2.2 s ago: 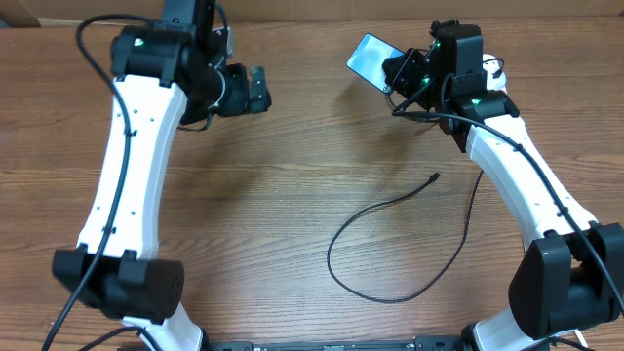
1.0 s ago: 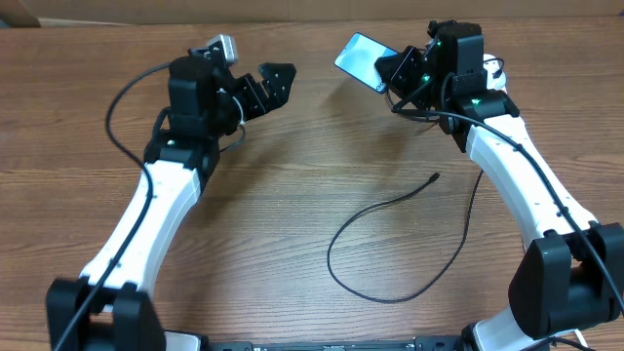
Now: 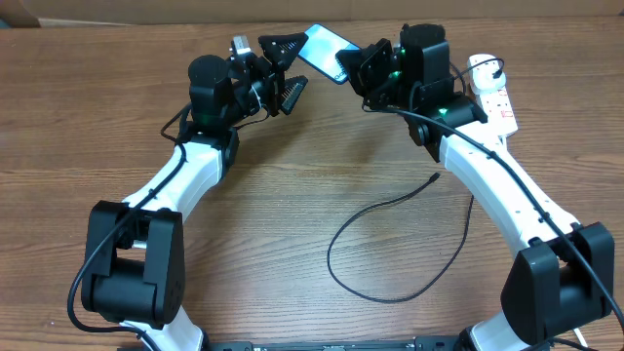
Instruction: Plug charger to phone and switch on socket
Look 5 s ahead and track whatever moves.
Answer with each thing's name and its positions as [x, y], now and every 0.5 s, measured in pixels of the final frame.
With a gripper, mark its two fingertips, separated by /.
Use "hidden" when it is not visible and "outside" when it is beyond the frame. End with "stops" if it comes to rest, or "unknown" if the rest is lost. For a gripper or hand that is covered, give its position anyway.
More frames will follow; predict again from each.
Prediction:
Galaxy smartphone: [329, 54] [322, 56] [317, 59] [313, 62] [307, 65] [307, 65] [309, 65] [311, 65] [308, 69] [306, 71] [304, 72]
robot's left gripper: [305, 77]/[305, 41] [307, 74]/[303, 44] [311, 74]/[308, 53] [311, 71]/[309, 56] [311, 69]/[309, 59] [310, 69]/[309, 59] [311, 71]/[309, 60] [297, 69]/[295, 58] stops
robot's right gripper: [341, 58]/[341, 58] [337, 59]/[337, 59] [331, 65]/[331, 65] [328, 67]/[328, 67] [322, 70]/[322, 70] [323, 69]/[323, 69] [327, 68]/[327, 68] [327, 69]/[327, 69] [322, 72]/[322, 72] stops

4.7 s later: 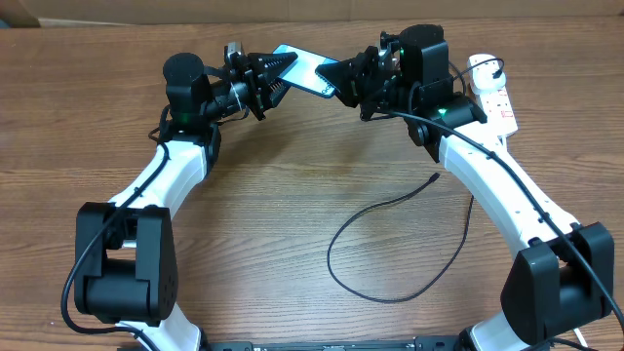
Galaxy smartphone: [306, 71] [302, 73] [300, 72] [297, 71] [296, 70] [296, 69] [292, 70] [287, 70] [281, 62] [274, 52] [280, 57]
robot's left gripper: [299, 71]/[297, 60] [299, 70]/[297, 59] [299, 69]/[298, 61] [299, 67]/[298, 63] [299, 65]/[299, 65] [297, 65]/[297, 65] [282, 67]/[282, 67] [288, 60]/[288, 60] [278, 54]/[278, 54] [273, 41]/[274, 41] [282, 53]/[282, 53]
robot's right gripper: [320, 74]/[320, 74] [316, 76]/[316, 76] [316, 75]/[316, 75] [316, 74]/[316, 74] [315, 71]/[317, 77] [310, 57]/[324, 88] [343, 73]/[363, 107] [400, 85]/[426, 119] [415, 102]/[447, 135] [428, 121]/[461, 151] [436, 157]/[456, 176]

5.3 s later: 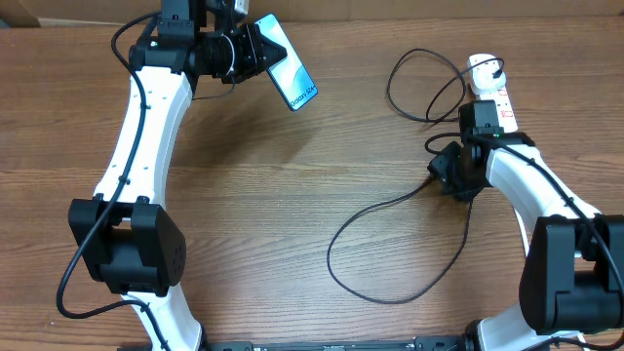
robot's right gripper: [434, 174]/[447, 188] [429, 180]/[439, 193] [427, 178]/[436, 190] [426, 179]/[433, 188] [427, 181]/[432, 189] [427, 180]/[431, 186] [427, 180]/[431, 185] [424, 176]/[424, 176] [417, 171]/[424, 181] stops

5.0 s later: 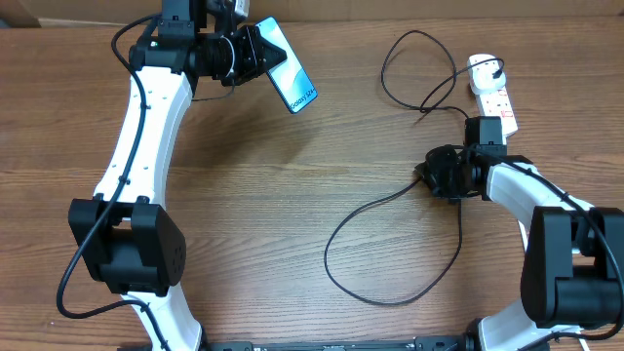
Galaxy smartphone: [285, 65] [285, 65] [285, 65] [286, 63] [291, 56] [302, 45] [306, 51] [307, 56] [304, 64] [303, 75] [303, 80]
black charger cable: [416, 177] [415, 177] [415, 175] [411, 171] [403, 165] [397, 162] [392, 162] stops
robot's left gripper: [282, 56]/[282, 56] [282, 56]/[282, 56] [282, 56]/[282, 56] [282, 56]/[282, 56] [287, 50]/[287, 50] [303, 36]/[303, 36] [309, 41]/[309, 41] [311, 46]/[311, 46] [307, 55]/[307, 55] [307, 66]/[307, 66] [307, 67]/[307, 67]
robot's right gripper: [418, 171]/[424, 180] [419, 174]/[422, 179] [422, 175]/[422, 175] [411, 171]/[411, 171] [387, 143]/[387, 143] [352, 145]/[352, 145] [335, 145]/[335, 145] [336, 151]/[336, 151] [336, 154]/[336, 154] [336, 154]/[336, 154] [326, 158]/[326, 158]

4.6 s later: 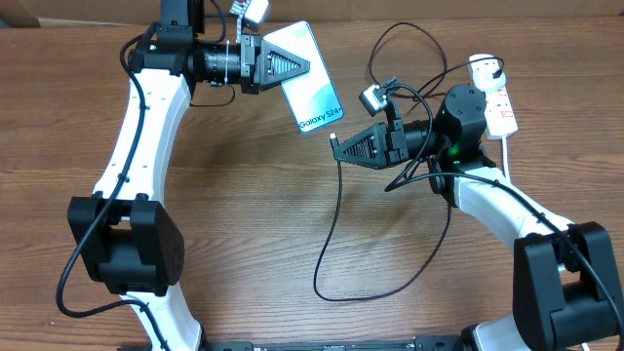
Galaxy smartphone: [303, 77] [303, 81] [303, 85] [303, 89] stops
robot's left gripper: [307, 67]/[307, 67] [307, 67]/[307, 67] [307, 75]/[307, 75] [306, 78]/[306, 78] stops
robot's right gripper: [336, 154]/[336, 154] [325, 158]/[325, 158] [325, 158]/[325, 158] [326, 160]/[326, 160] stops

